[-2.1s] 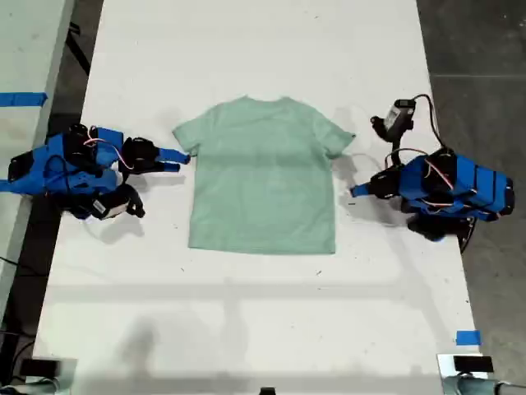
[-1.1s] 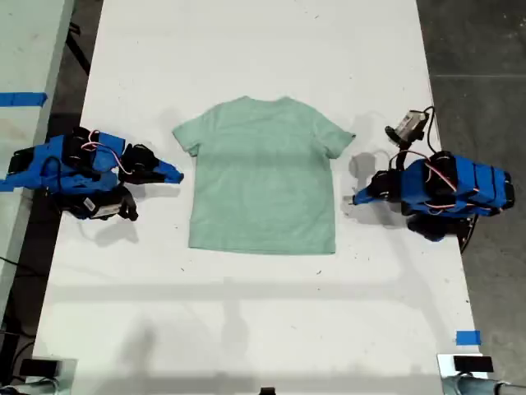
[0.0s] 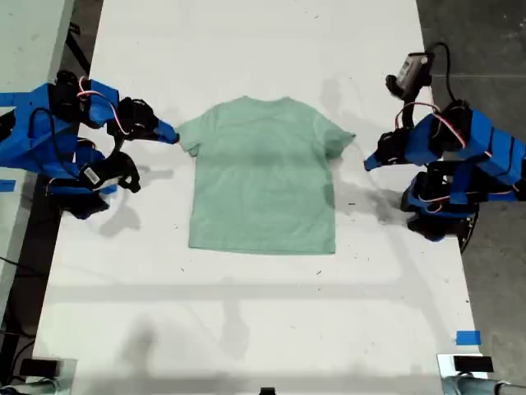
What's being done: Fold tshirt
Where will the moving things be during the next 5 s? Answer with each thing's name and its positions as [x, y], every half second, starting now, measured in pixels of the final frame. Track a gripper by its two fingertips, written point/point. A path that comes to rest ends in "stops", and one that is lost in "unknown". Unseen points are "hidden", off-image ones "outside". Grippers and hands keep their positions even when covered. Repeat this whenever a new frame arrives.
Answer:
robot's left gripper: [176, 142]/[176, 142] [163, 102]/[165, 101] [162, 101]/[171, 99] [164, 103]/[173, 101] [166, 103]/[175, 101] [167, 105]/[176, 103] [167, 106]/[176, 104] [169, 108]/[181, 106] [170, 109]/[183, 107] [173, 122]/[189, 121] [189, 130]/[205, 131]
robot's right gripper: [367, 166]/[367, 166] [366, 128]/[362, 128] [362, 117]/[342, 125] [355, 131]/[336, 138] [355, 135]/[339, 140] [350, 129]/[349, 129] [310, 124]/[309, 125] [292, 153]/[276, 162] [318, 102]/[304, 108] [354, 111]/[342, 115] [359, 112]/[347, 117]

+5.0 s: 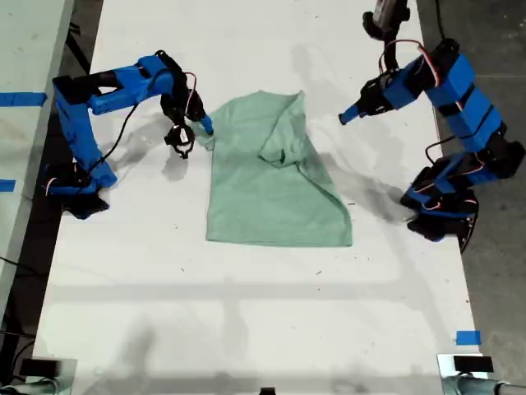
mint green t-shirt: [270, 172] [261, 168] [245, 159] [249, 160] [251, 161] [251, 161] [251, 161] [251, 161] [256, 161] [259, 163] [246, 166]
robot's left gripper: [189, 130]/[205, 131] [191, 129]/[191, 129] [187, 105]/[188, 105] [239, 111]/[240, 111] [241, 110]/[255, 111] [200, 138]/[206, 139] [181, 165]/[192, 167] [175, 166]/[187, 167] stops
robot's right gripper: [359, 112]/[347, 117] [363, 118]/[351, 122] [365, 122]/[353, 126] [364, 125]/[352, 128] [362, 127]/[350, 130] [349, 155]/[334, 162] [336, 174]/[320, 183] [326, 189]/[310, 197] [322, 195]/[322, 195] [317, 189]/[316, 189] [293, 206]/[289, 208]

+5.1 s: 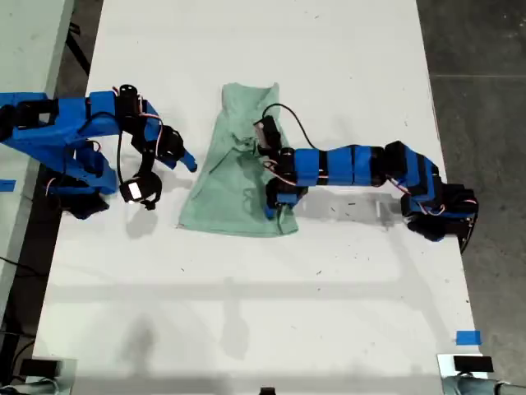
mint green t-shirt: [243, 166] [247, 169] [247, 169] [247, 169] [253, 168] [265, 170] [278, 174] stops
robot's right gripper: [289, 206]/[275, 212] [298, 174]/[280, 182] [308, 172]/[292, 180] [329, 185]/[310, 194] [320, 202]/[303, 211] [323, 202]/[323, 203] [340, 202]/[331, 207] [343, 178]/[324, 186] [365, 195]/[347, 201] [360, 202]/[350, 205] [357, 196]/[357, 196]

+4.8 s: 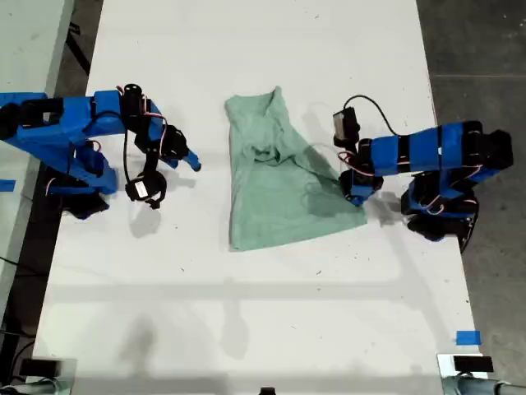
mint green t-shirt: [284, 176] [277, 175] [264, 174] [264, 174] [264, 174] [264, 174] [264, 174] [260, 176] stops
robot's left gripper: [179, 166]/[192, 167] [179, 168]/[192, 169] [178, 168]/[191, 170] [176, 167]/[190, 168] [180, 182]/[198, 184] [204, 202]/[221, 205] [205, 213]/[223, 218] [200, 213]/[201, 213] [237, 217]/[237, 217] [218, 205]/[237, 212] [213, 218]/[232, 221]
robot's right gripper: [359, 202]/[358, 202] [322, 206]/[322, 206] [303, 213]/[284, 221] [323, 169]/[307, 175] [350, 163]/[334, 168] [351, 165]/[335, 169] [352, 169]/[336, 173] [355, 173]/[339, 177] [357, 174]/[341, 177] [348, 177]/[332, 181] [315, 210]/[296, 218]

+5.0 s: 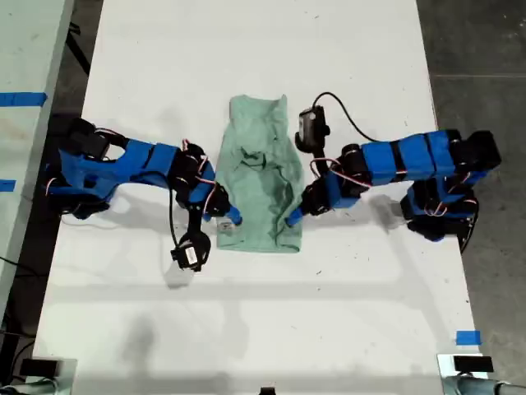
mint green t-shirt: [259, 177] [259, 177] [259, 179] [259, 184] [257, 198] [259, 168] [260, 159] stops
robot's left gripper: [213, 218]/[232, 221] [219, 232]/[236, 233] [219, 238]/[234, 238] [219, 238]/[219, 238] [212, 252]/[213, 252] [220, 163]/[221, 163] [222, 127]/[224, 127] [189, 64]/[210, 55] [183, 123]/[191, 119] [179, 159]/[179, 159] [174, 205]/[176, 204]
robot's right gripper: [315, 210]/[296, 218] [304, 224]/[284, 233] [302, 233]/[283, 242] [292, 236]/[289, 237] [293, 251]/[291, 252] [287, 176]/[286, 177] [290, 141]/[286, 143] [352, 89]/[321, 86] [370, 152]/[358, 150] [359, 187]/[359, 187] [356, 188]/[355, 188]

